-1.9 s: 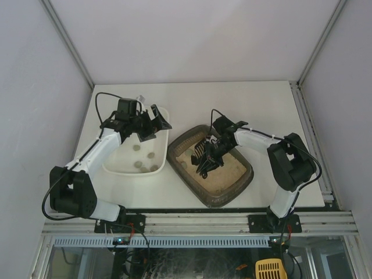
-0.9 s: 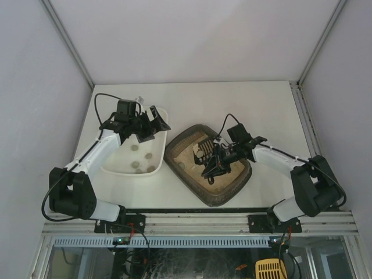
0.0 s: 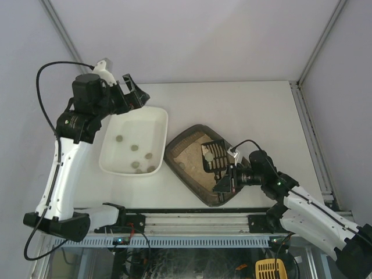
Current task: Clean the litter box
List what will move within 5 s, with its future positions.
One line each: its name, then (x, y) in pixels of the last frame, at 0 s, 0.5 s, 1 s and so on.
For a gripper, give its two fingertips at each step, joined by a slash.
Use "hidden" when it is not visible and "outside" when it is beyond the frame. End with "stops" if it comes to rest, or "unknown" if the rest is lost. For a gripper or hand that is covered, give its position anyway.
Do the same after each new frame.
black slotted litter scoop: (215, 162) (220, 158) (224, 155) (225, 152) (221, 157) (220, 156) (215, 159) (211, 160) (197, 145) (147, 145) (139, 145)
grey-green litter clump: (209, 157) (214, 151) (218, 148) (219, 146) (215, 151) (214, 154) (208, 159) (205, 161) (191, 147) hidden hidden
robot's left gripper: (128, 101)/(148, 95) (126, 117)/(146, 112) (126, 118)/(146, 112) (126, 118)/(146, 112) (125, 117)/(146, 112) (125, 117)/(146, 112) (125, 118)/(145, 113) (125, 118)/(145, 113) (115, 119)/(134, 109) (82, 128)/(90, 109) (78, 133)/(84, 113)
robot's right gripper: (213, 189)/(213, 189) (212, 186)/(213, 185) (215, 181)/(216, 180) (214, 181)/(214, 181) (212, 185)/(213, 184) (211, 184)/(211, 183) (212, 181)/(213, 181) (207, 187)/(208, 187) (198, 176)/(199, 176) (150, 160)/(152, 159) (161, 160)/(162, 159)

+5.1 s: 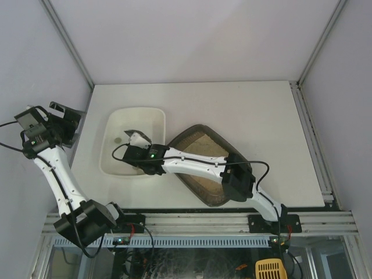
black slotted litter scoop: (138, 145) (178, 147) (217, 161) (211, 165) (206, 168) (206, 166) (211, 157) (206, 154) (202, 153) (196, 154) (191, 157)
brown litter box: (208, 165) (208, 165) (208, 165) (209, 165) (213, 162) (218, 159) (218, 159) (218, 159) (218, 159) (214, 159) (206, 159)
grey-green litter clump: hidden (181, 166) (181, 166) (182, 165) (188, 157) (194, 148) (194, 148) (194, 147) (193, 147) (192, 145) hidden
robot's left gripper: (78, 133)/(84, 113) (98, 138)/(106, 119) (164, 153)/(179, 142) (171, 168)/(188, 158) (180, 153)/(196, 143) (186, 141)/(202, 132) stops
robot's right gripper: (162, 157)/(163, 156) (195, 163)/(196, 162) (224, 185)/(225, 184) (220, 188)/(221, 187) (215, 196)/(216, 196) (211, 187)/(212, 187) (212, 178)/(214, 178) (208, 175)/(209, 175) (201, 176)/(203, 177) (197, 176)/(198, 176) (197, 177)/(198, 178)

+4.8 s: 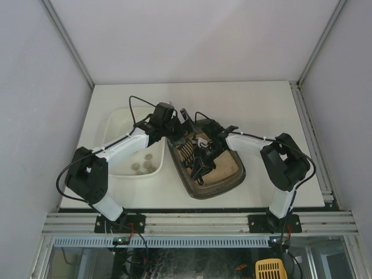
black slotted litter scoop: (189, 158) (197, 157) (205, 156) (212, 155) (212, 155) (207, 152) (195, 154) (199, 149) (205, 150) (203, 149) (200, 147)
grey-green litter clump: hidden hidden hidden (206, 155) (202, 159) (198, 154) (188, 154) (194, 144) (199, 147) (197, 148) (193, 145)
robot's left gripper: (186, 141)/(200, 131) (186, 140)/(200, 130) (162, 114)/(177, 104) (137, 111)/(153, 105) (134, 119)/(150, 113) stops
robot's right gripper: (192, 178)/(193, 178) (202, 176)/(203, 176) (209, 181)/(210, 181) (205, 183)/(205, 182) (204, 180)/(205, 180) (195, 175)/(195, 175) (188, 173)/(188, 174) (189, 171)/(189, 171) (191, 177)/(191, 177) (191, 173)/(192, 173) (184, 172)/(185, 173)

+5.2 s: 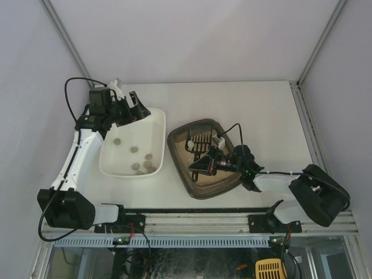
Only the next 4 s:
black slotted litter scoop: (198, 146) (179, 145) (160, 143) (146, 142) (155, 140) (188, 134) (200, 155) (201, 162) (208, 162)
grey-green litter clump: (191, 144) hidden hidden hidden (128, 173) (121, 172) stops
robot's left gripper: (134, 118)/(150, 113) (131, 118)/(147, 112) (97, 127)/(105, 110) (100, 125)/(105, 108) (101, 124)/(106, 108) (103, 126)/(108, 110) (104, 126)/(109, 110) (104, 125)/(109, 110) (115, 119)/(127, 108)
robot's right gripper: (187, 169)/(188, 169) (182, 170)/(182, 171) (146, 157)/(147, 157) (159, 160)/(160, 159) (169, 155)/(170, 154) (197, 155)/(198, 154) (203, 180)/(204, 179) (204, 178)/(213, 176) (231, 140)/(255, 141)

